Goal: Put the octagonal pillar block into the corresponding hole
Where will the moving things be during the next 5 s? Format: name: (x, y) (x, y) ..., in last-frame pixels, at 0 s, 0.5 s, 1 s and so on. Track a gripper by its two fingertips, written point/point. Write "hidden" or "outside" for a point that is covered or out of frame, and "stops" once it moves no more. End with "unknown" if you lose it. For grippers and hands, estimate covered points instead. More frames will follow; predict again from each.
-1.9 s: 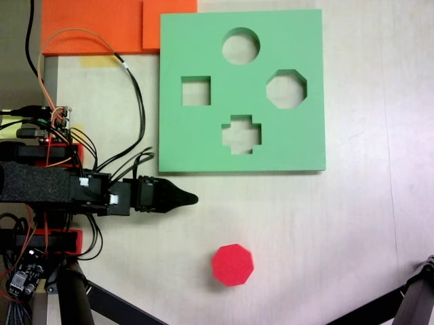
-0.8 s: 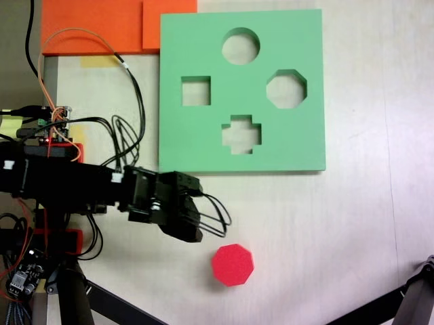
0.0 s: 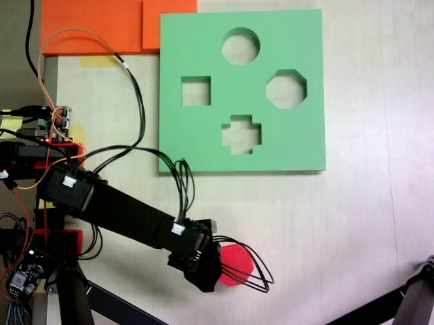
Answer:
red octagonal pillar block: (233, 265) (233, 265) (233, 265) (233, 265) (234, 261) (243, 228) (262, 155) (281, 105) (286, 84) stops
gripper: (209, 288)/(205, 243) (226, 286)/(220, 242) (229, 292)/(222, 249) (239, 292)/(230, 250) (237, 290)/(231, 250) (236, 256)/(231, 218) (253, 173)/(247, 134) (282, 118)/(276, 81) (283, 103)/(275, 68) (283, 104)/(276, 68) (279, 107)/(279, 71)

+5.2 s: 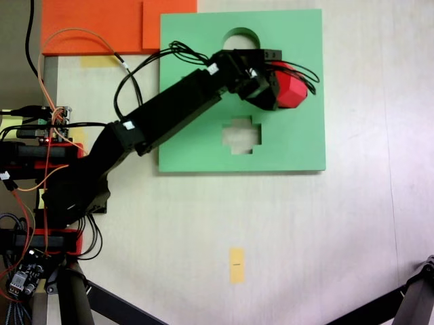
gripper: (281, 108)/(282, 72) (287, 109)/(288, 72) (282, 107)/(283, 71) (281, 106)/(281, 70) (283, 108)/(279, 72) (284, 111)/(283, 75) (287, 116)/(285, 75) (294, 112)/(275, 73) (259, 153)/(228, 149) (216, 201)/(194, 200) (197, 204)/(180, 204)

